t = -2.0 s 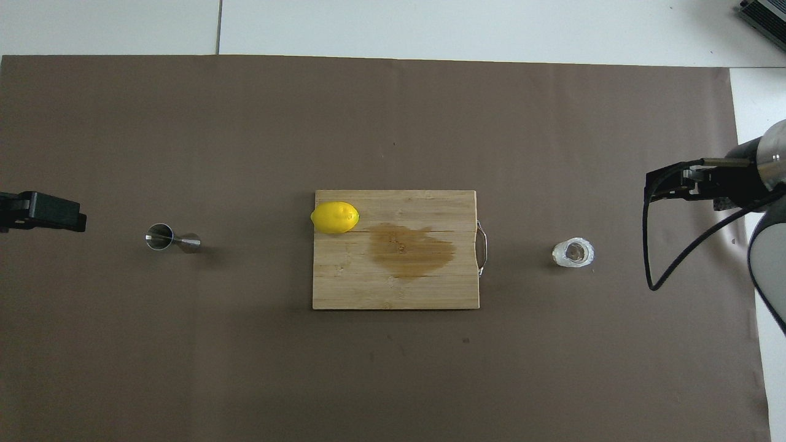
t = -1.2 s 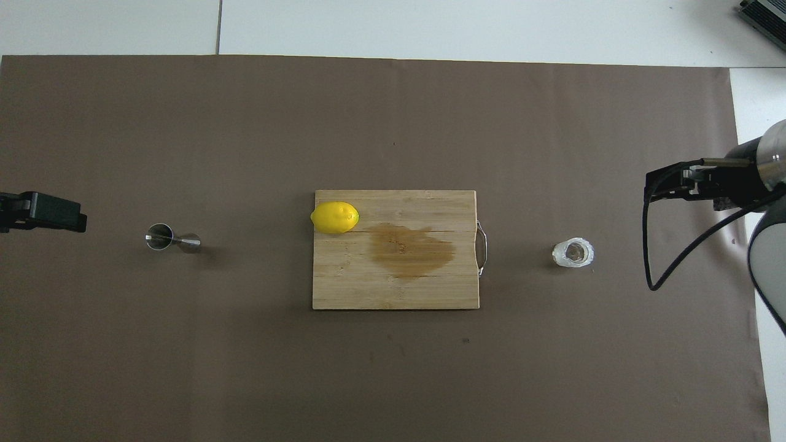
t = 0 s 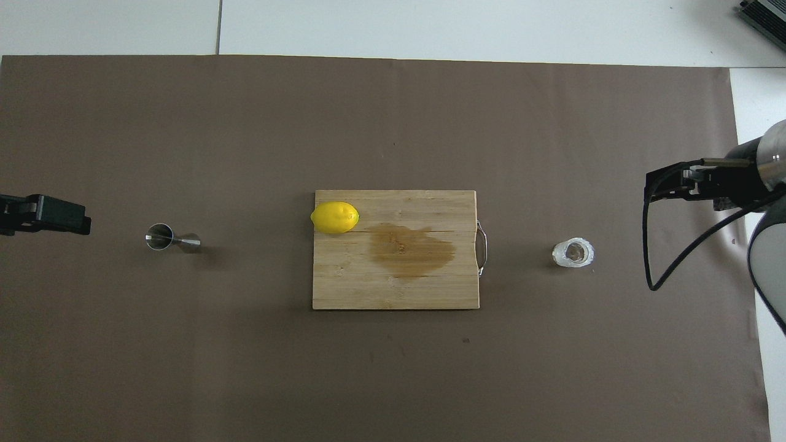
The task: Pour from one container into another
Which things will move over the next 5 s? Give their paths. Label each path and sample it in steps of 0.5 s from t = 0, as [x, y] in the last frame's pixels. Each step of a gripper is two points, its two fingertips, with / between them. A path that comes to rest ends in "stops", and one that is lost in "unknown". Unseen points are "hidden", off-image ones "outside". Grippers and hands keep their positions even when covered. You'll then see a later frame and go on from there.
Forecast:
robot's left gripper: [82, 225]/[11, 227] [105, 234]/[52, 254] [135, 226]/[99, 261] [143, 232]/[120, 274] [142, 208]/[136, 256] [145, 214]/[142, 262] [149, 216]/[147, 264] [160, 214]/[157, 261] [164, 218]/[162, 265] [169, 220]/[166, 267] [171, 220]/[168, 267]

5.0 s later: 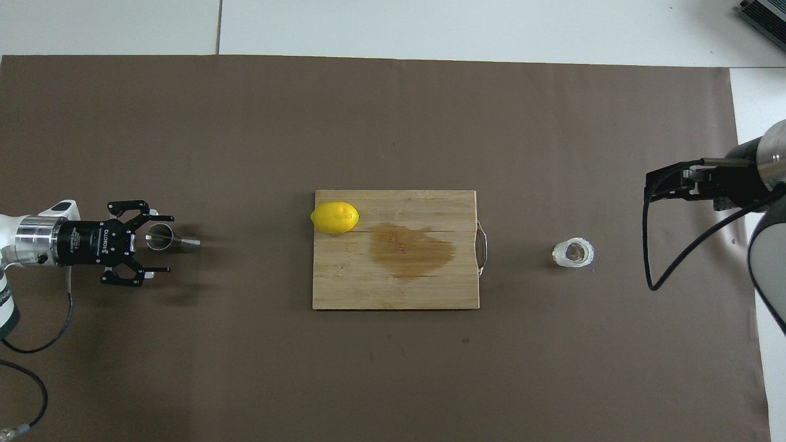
steel jigger: [172, 239] [172, 239] [171, 243] [173, 245] [211, 233] [269, 228] [333, 219] [402, 214] [443, 232] stops
robot's left gripper: [172, 220]/[168, 267] [171, 220]/[168, 266] [174, 230]/[172, 257] [177, 233]/[176, 255] [214, 221]/[212, 245] [276, 215]/[272, 240] [344, 205]/[342, 229] [411, 200]/[414, 223] [449, 219]/[455, 241] stops

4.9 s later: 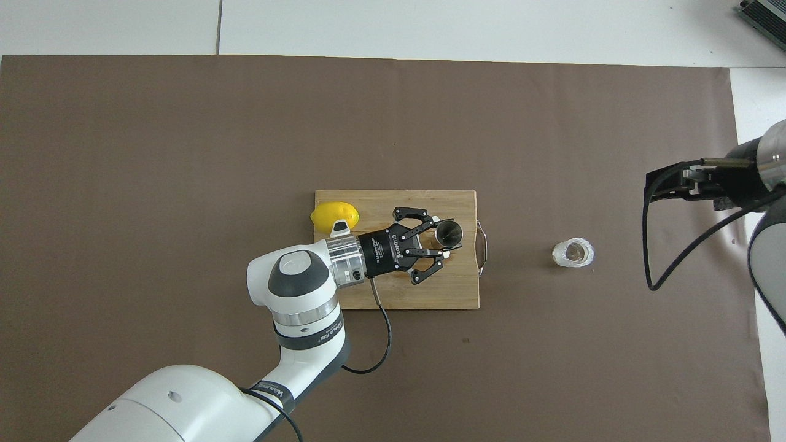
robot's left gripper: [452, 220]/[459, 242] [449, 220]/[456, 241] [447, 220]/[454, 241] [437, 210]/[451, 255] [434, 202]/[446, 248] [421, 197]/[427, 246] [386, 202]/[379, 250] [342, 209]/[317, 248] [297, 203]/[261, 234] [261, 182]/[217, 208] [185, 181]/[131, 200]
robot's right gripper: [715, 202]/[649, 195] [734, 214]/[668, 205] [734, 214]/[668, 205] [725, 214]/[659, 206] [725, 213]/[659, 207] [726, 212]/[659, 208] [728, 213]/[662, 210] [711, 201]/[654, 220] [681, 201]/[650, 242] [650, 219]/[641, 265] [610, 231]/[612, 276]

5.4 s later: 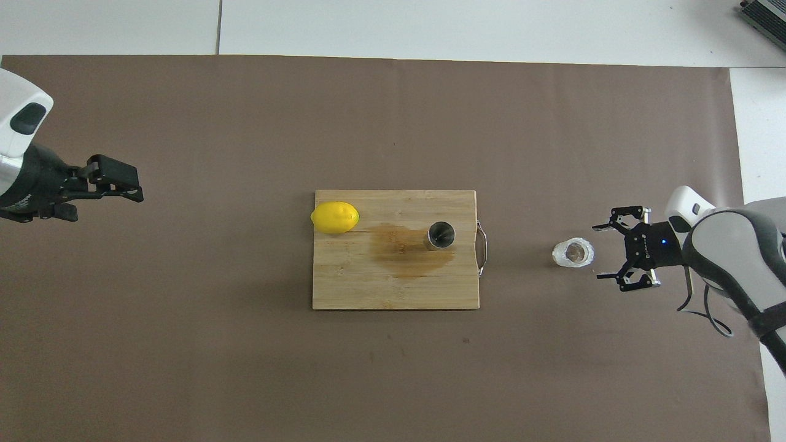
small clear glass: [572, 253] [572, 253] [570, 253] [556, 243] [538, 230] [517, 217] [495, 213] [475, 214] [469, 216] [467, 217] hidden
robot's left gripper: [137, 194]/[76, 212] [108, 201]/[42, 216] [112, 199]/[47, 215] [107, 202]/[40, 219] [107, 193]/[41, 208] [106, 189]/[39, 194] [104, 190]/[38, 194] [103, 190]/[37, 194] [103, 190]/[37, 194] [102, 190]/[35, 194] [95, 196]/[28, 201]
robot's right gripper: [595, 230]/[599, 274] [573, 234]/[579, 276] [562, 238]/[566, 269] [553, 236]/[555, 259] [527, 219]/[528, 244] [511, 207]/[511, 232] [493, 203]/[492, 229] [475, 204]/[475, 231] [475, 201]/[475, 228] stops

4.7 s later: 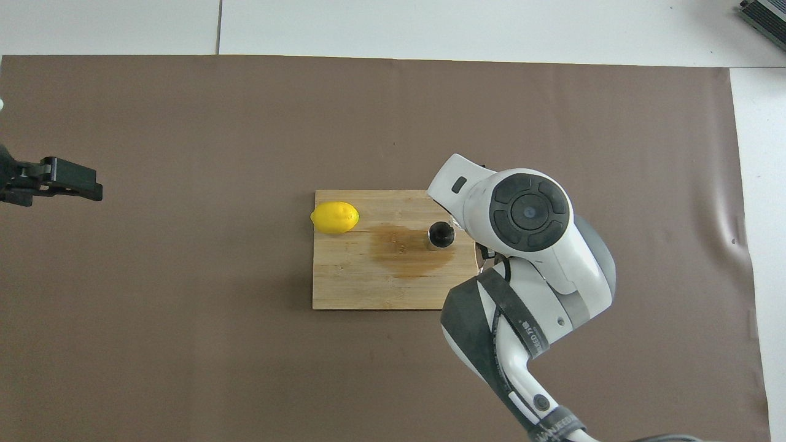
small clear glass: [465, 217] hidden hidden [475, 211] [478, 211] [475, 215] [475, 215] hidden hidden [497, 221] [519, 227]
robot's right gripper: [473, 198]/[477, 224] [468, 197]/[475, 224] [468, 198]/[477, 224] [468, 200]/[478, 225] [468, 201]/[479, 225] [464, 205]/[476, 229] [465, 205]/[475, 230] [461, 209]/[468, 235] [467, 210]/[471, 237] [480, 209]/[481, 235] [516, 218]/[516, 242]

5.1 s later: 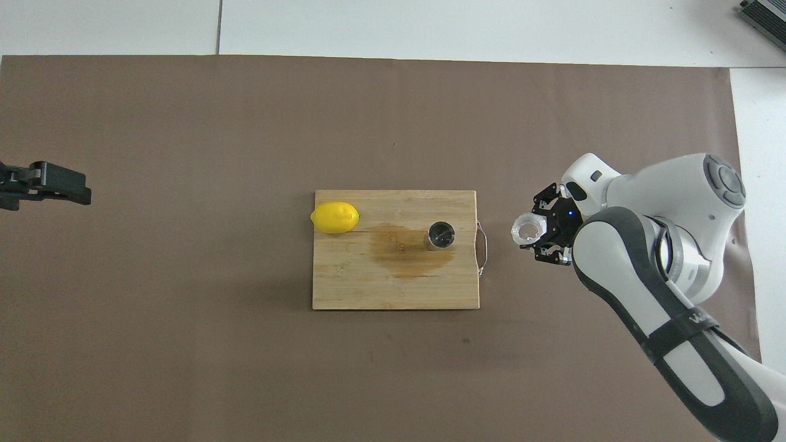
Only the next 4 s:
small clear glass: [528, 230] [557, 242] [561, 249] stops
robot's right gripper: [523, 220]/[524, 245] [550, 232]/[551, 255] [554, 235]/[557, 265] [571, 216]/[573, 260] [616, 189]/[604, 237] [674, 166]/[638, 212] [729, 161]/[666, 180] [742, 199]/[674, 195] [741, 213]/[673, 206]

